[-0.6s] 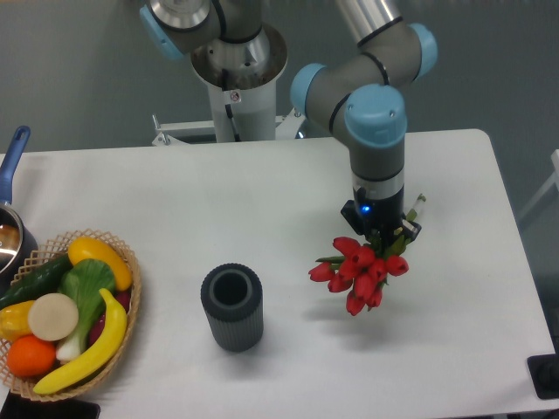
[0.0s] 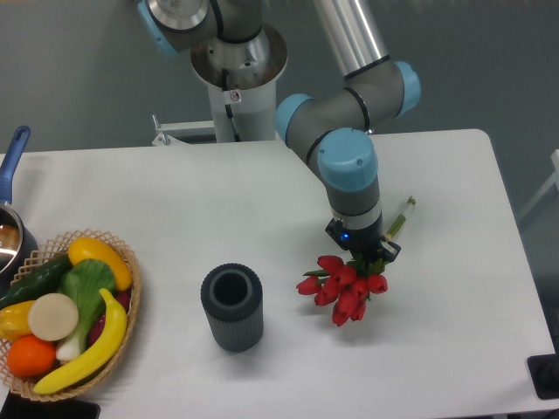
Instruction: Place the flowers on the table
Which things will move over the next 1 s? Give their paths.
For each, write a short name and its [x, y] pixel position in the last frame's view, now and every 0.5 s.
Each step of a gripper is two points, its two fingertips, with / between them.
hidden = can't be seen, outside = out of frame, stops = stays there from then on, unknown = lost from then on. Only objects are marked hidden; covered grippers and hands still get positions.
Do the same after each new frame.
red tulip bouquet: [352, 276] [354, 288] [355, 295]
black robot gripper: [362, 256]/[376, 261] [353, 255]/[380, 268] [354, 248]/[396, 267]

